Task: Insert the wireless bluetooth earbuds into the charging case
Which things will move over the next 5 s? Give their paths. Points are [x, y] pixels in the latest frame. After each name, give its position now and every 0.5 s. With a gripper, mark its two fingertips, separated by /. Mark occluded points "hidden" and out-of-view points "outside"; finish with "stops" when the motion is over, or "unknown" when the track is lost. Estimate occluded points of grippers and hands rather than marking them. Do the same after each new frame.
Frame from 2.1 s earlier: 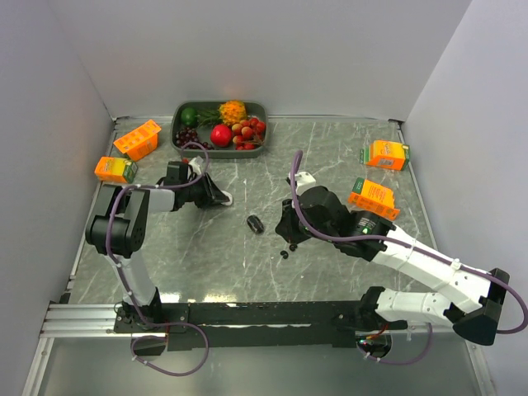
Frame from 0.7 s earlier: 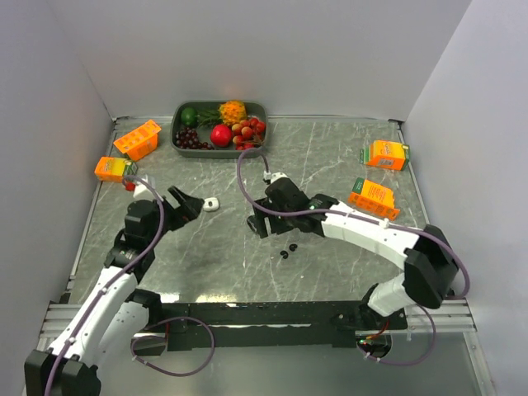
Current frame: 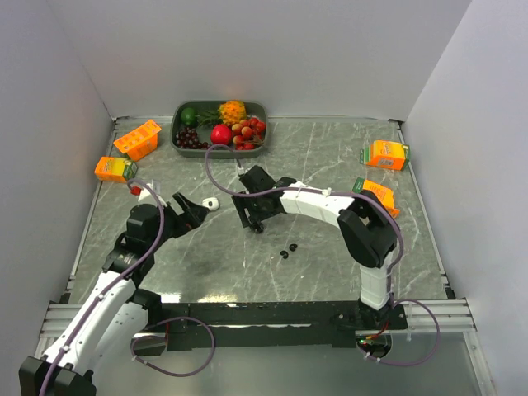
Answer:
black charging case: [255, 224] [255, 224] [255, 224] [255, 224] [255, 224] hidden hidden hidden [247, 216] stops
robot's left gripper: [187, 218]/[207, 209] [185, 219]/[205, 210] [197, 214]/[221, 210] [229, 214]/[247, 227] [246, 210]/[258, 231] [251, 214]/[261, 235] [250, 212]/[263, 232] [247, 211]/[264, 229] [239, 186]/[264, 198] [227, 191]/[254, 189] [238, 212]/[264, 210]
robot's right gripper: [245, 224]/[264, 216] [247, 228]/[263, 220] [252, 216]/[276, 208] [283, 212]/[309, 205] [286, 218]/[311, 210] [286, 221]/[312, 213] [287, 222]/[313, 214] [288, 222]/[313, 215] [289, 222]/[315, 215] [293, 222]/[318, 216] [299, 223]/[324, 216]

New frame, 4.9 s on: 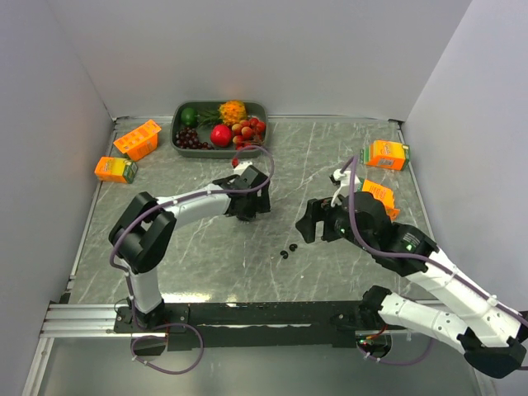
black charging case: [245, 217] [245, 217] hidden hidden hidden hidden hidden [251, 245] stops
robot's left gripper: [238, 212]/[264, 209] [235, 214]/[262, 212] [232, 218]/[259, 217] [232, 218]/[256, 218] [233, 217]/[255, 218] [235, 217]/[255, 217] [236, 220]/[254, 226] [246, 235]/[257, 256] stops
robot's right gripper: [298, 223]/[323, 217] [298, 223]/[323, 217] [298, 223]/[323, 217] [299, 223]/[324, 217] [299, 223]/[324, 217] [300, 224]/[325, 217] [296, 221]/[322, 214] [270, 237]/[292, 226] [256, 239]/[277, 226] [252, 243]/[273, 231] [253, 243]/[274, 231]

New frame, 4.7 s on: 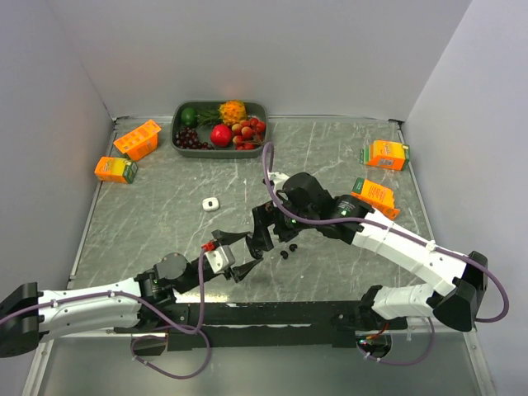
black charging case: [254, 246] [253, 245] [251, 241] [244, 234] [245, 235] [247, 238] [248, 237] [250, 236] [263, 237] [272, 245] [270, 250]
robot's left gripper: [251, 235]/[262, 257] [248, 235]/[260, 258] [246, 234]/[258, 256] [234, 224]/[251, 243] [238, 227]/[253, 246] [240, 229]/[255, 249] [241, 227]/[256, 247] [241, 227]/[256, 247] [241, 226]/[260, 253] [253, 233]/[264, 265] [262, 243]/[267, 273]
robot's right gripper: [252, 244]/[273, 232] [255, 242]/[277, 230] [265, 234]/[288, 223] [282, 248]/[305, 242] [256, 221]/[276, 214] [248, 228]/[264, 221] [247, 231]/[258, 226] [254, 230]/[254, 230] [264, 218]/[264, 218] [275, 242]/[276, 241] [272, 242]/[272, 240]

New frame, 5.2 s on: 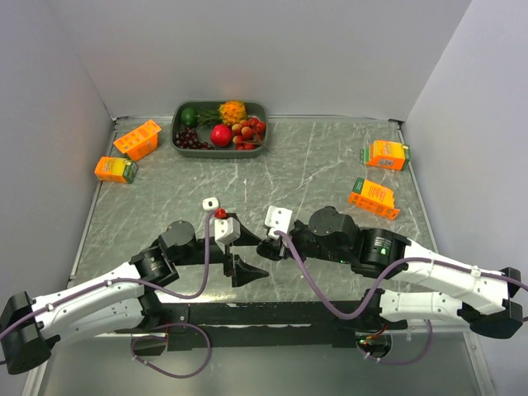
black charging case: [269, 249] [264, 252] [263, 252] [262, 251] [260, 248] [253, 244] [250, 241] [247, 242] [243, 243] [230, 229] [222, 224]
robot's left gripper: [264, 243]/[268, 273] [266, 246]/[268, 267] [265, 249]/[267, 263] [264, 250]/[265, 265] [262, 254]/[263, 262] [254, 247]/[256, 255] [252, 244]/[254, 252] [252, 245]/[254, 253] [250, 247]/[252, 256] [239, 231]/[242, 238] [226, 228]/[231, 233]
robot's right gripper: [270, 242]/[270, 240] [265, 245]/[265, 243] [261, 244]/[262, 242] [260, 247]/[260, 245] [254, 259]/[264, 226] [273, 223]/[293, 198] [262, 238]/[262, 238] [253, 248]/[253, 248] [253, 245]/[253, 245] [272, 243]/[272, 243] [285, 259]/[285, 259]

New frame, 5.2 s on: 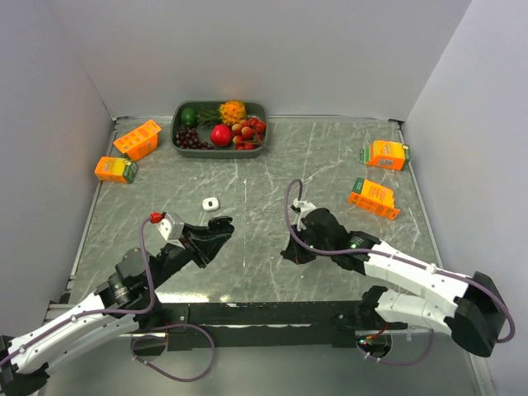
black charging case: [220, 224] [217, 222] [217, 222] [219, 223] [219, 223] [219, 223] [217, 223] [230, 233] [241, 244] [242, 250] [241, 253]
black earbud: [284, 254] [284, 254] [284, 254] [284, 254] hidden hidden [277, 238] [269, 241] hidden hidden hidden
robot's left gripper: [225, 228]/[229, 233] [221, 227]/[227, 231] [222, 227]/[227, 232] [223, 228]/[228, 233] [224, 228]/[229, 233] [224, 228]/[229, 233] [224, 229]/[229, 233] [232, 234]/[235, 241] [248, 246]/[249, 254] [251, 255]/[251, 264] [251, 258]/[250, 267]
robot's right gripper: [284, 255]/[284, 255] [286, 249]/[288, 248] [286, 248]/[291, 247] [282, 251]/[288, 249] [280, 249]/[283, 248] [281, 248]/[281, 248] [281, 241]/[281, 241] [269, 230]/[269, 230] [261, 248]/[261, 248] [255, 255]/[255, 255] [253, 255]/[253, 255]

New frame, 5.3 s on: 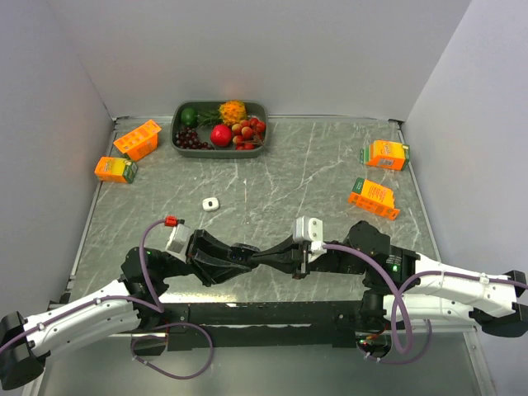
black charging case: [243, 254] [243, 256] [242, 255] [240, 251] [235, 245] [236, 242] stops
robot's left gripper: [252, 258]/[251, 267] [251, 259]/[250, 269] [251, 259]/[249, 268] [249, 255]/[249, 264] [241, 247]/[242, 256] [244, 248]/[246, 255] [240, 243]/[242, 250] stops
robot's right gripper: [252, 257]/[252, 257] [251, 257]/[251, 257] [249, 259]/[249, 259] [249, 265]/[251, 253] [283, 237]/[290, 223] [294, 247]/[298, 246] [289, 248]/[293, 247] [284, 243]/[289, 242] [286, 242]/[291, 242] stops

